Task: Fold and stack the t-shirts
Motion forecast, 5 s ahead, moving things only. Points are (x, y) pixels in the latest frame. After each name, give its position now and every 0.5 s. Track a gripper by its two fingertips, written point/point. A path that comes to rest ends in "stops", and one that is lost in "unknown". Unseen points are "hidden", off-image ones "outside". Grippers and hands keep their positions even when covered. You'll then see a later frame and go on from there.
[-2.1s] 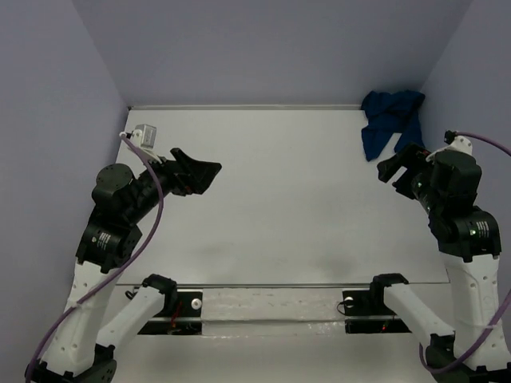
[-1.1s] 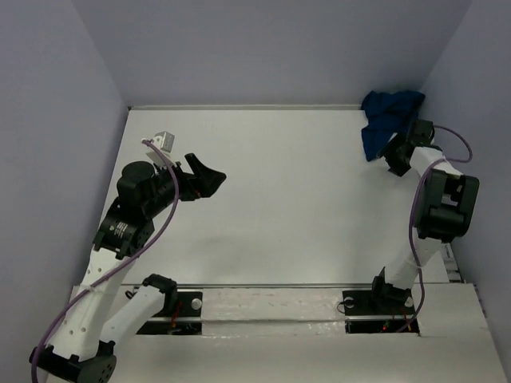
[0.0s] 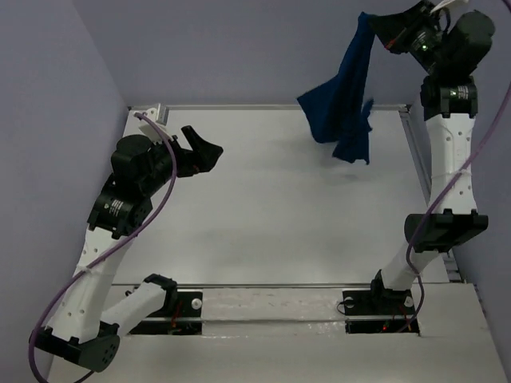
dark blue t-shirt: (342, 105) (270, 189) (267, 204) (267, 203) (267, 203) (267, 203) (267, 199) (267, 186) (263, 184) (267, 183) (274, 182)
robot's left gripper: (197, 152)/(222, 149) (181, 148)/(209, 143) (203, 187)/(226, 181) (231, 179)/(244, 177) (249, 178)/(262, 176) (262, 173)/(270, 173) (259, 172)/(261, 171) (219, 152)/(220, 152) (196, 160)/(197, 159) (191, 163)/(193, 163) (201, 172)/(205, 172)
robot's right gripper: (370, 19)/(370, 19) (347, 77)/(347, 77) (337, 100)/(339, 102) (311, 156)/(311, 156) (303, 230)/(318, 235) (305, 239)/(320, 247) (308, 240)/(308, 240) (336, 164)/(351, 174) (300, 231)/(310, 235) (293, 218)/(293, 218) (346, 189)/(359, 197)

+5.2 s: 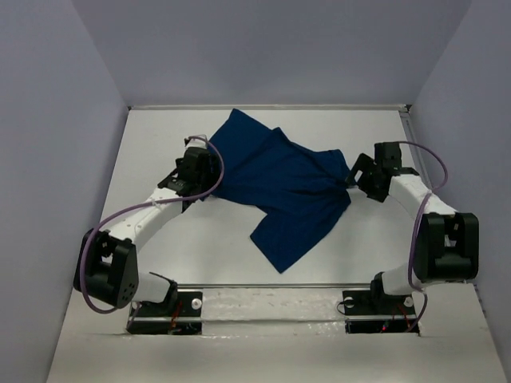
robot's left gripper: (194, 181)/(216, 179) (185, 200)/(193, 194) (196, 210)/(199, 201) (197, 205)/(196, 193) (199, 200)/(197, 193) (183, 182)/(183, 181) (181, 193)/(182, 183) (199, 212)/(199, 195) (201, 202)/(200, 192) (200, 196)/(200, 190) (195, 180)/(195, 179)
robot's right gripper: (348, 183)/(369, 195) (340, 201)/(340, 201) (318, 216)/(320, 217) (317, 219)/(321, 220) (314, 223)/(322, 225) (315, 227)/(333, 232) (332, 222)/(332, 222) (349, 196)/(349, 196) (351, 200)/(351, 200) (349, 203)/(349, 203) (338, 200)/(359, 209)

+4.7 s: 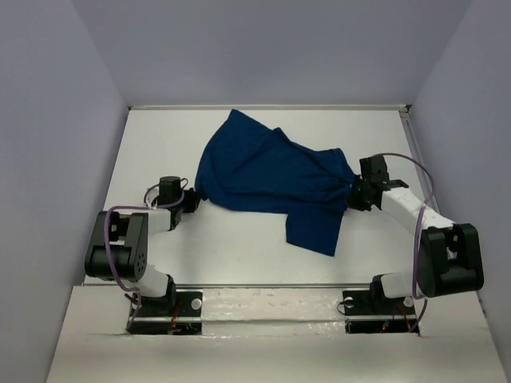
dark blue t-shirt: (276, 178) (274, 174) (266, 177) (263, 178) (263, 179) (263, 179) (273, 170) (283, 110) (261, 143) (275, 78) (273, 96)
robot's left gripper: (200, 194)/(200, 193) (184, 167)/(185, 166) (165, 166)/(167, 165) (167, 176)/(169, 175) (169, 178)/(170, 177) (169, 178)/(170, 177) (187, 139)/(189, 138) (101, 40)/(103, 38) (154, 83)/(155, 82) (170, 45)/(171, 44) (152, 98)/(154, 97)
robot's right gripper: (348, 204)/(349, 205) (331, 219)/(349, 228) (326, 249)/(337, 255) (324, 254)/(332, 258) (319, 248)/(329, 254) (321, 247)/(321, 248) (342, 176)/(342, 176) outside (397, 40)/(397, 40) (408, 13)/(408, 13) (401, 63)/(401, 63)

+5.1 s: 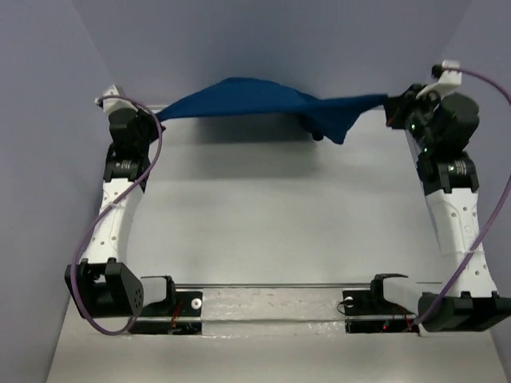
dark blue t-shirt: (271, 102) (259, 167) (258, 170) (255, 163) (252, 160) (252, 160) (252, 160) (252, 160) (261, 169) (272, 182) (273, 183)
robot's left gripper: (155, 119)/(157, 118) (167, 188)/(169, 186) (166, 203)/(167, 202) (167, 194)/(168, 193) (167, 190)/(172, 185) (147, 184)/(165, 167) (167, 207)/(180, 194) (173, 201)/(175, 199) (171, 208)/(173, 206) (161, 218)/(181, 198) (180, 208)/(194, 200)
robot's right gripper: (388, 97)/(388, 97) (353, 207)/(353, 207) (349, 212)/(349, 212) (339, 162)/(339, 162) (329, 143)/(329, 143) (338, 151)/(338, 151) (335, 179)/(346, 184) (336, 181)/(338, 182) (356, 204)/(356, 204) (364, 203)/(379, 219) (325, 201)/(330, 204)

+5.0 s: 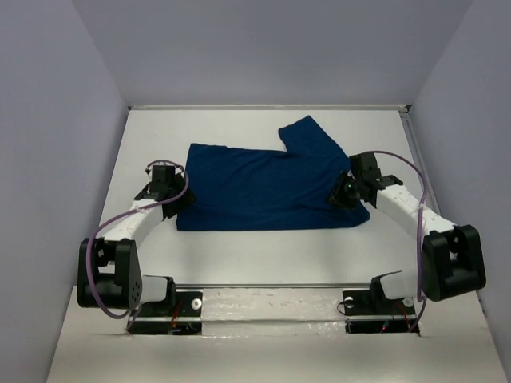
robot's left gripper: (180, 208)/(194, 199) (179, 210)/(193, 201) (179, 209)/(192, 201) (179, 209)/(192, 201) (178, 208)/(192, 199) (182, 206)/(196, 197) (189, 206)/(203, 198) (190, 207)/(204, 199) (189, 205)/(204, 197) (226, 200)/(231, 198) (275, 181)/(282, 180)
robot's right gripper: (325, 202)/(331, 205) (328, 207)/(334, 210) (330, 208)/(330, 208) (323, 193)/(323, 193) (310, 186)/(325, 190) (310, 185)/(321, 187) (300, 187)/(309, 188) (304, 180)/(305, 180) (295, 180)/(306, 181) (340, 165)/(347, 167) (339, 171)/(344, 173)

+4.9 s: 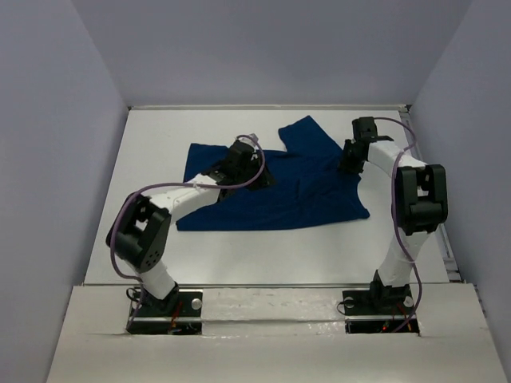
robot's left gripper: (270, 183)/(276, 182) (292, 178)/(303, 174) (300, 185)/(310, 183) (303, 184)/(309, 182) (306, 171)/(311, 169) (296, 177)/(309, 174) (297, 181)/(309, 179) (300, 183)/(305, 182) (303, 183)/(305, 182) (302, 172)/(304, 171) (291, 169)/(295, 168)
robot's right gripper: (339, 171)/(344, 172) (340, 173)/(342, 174) (340, 173)/(342, 174) (343, 170)/(343, 170) (343, 160)/(344, 161) (341, 169)/(344, 170) (341, 171)/(344, 171) (342, 174)/(342, 174) (345, 163)/(345, 163) (341, 155)/(341, 155) (338, 155)/(338, 155)

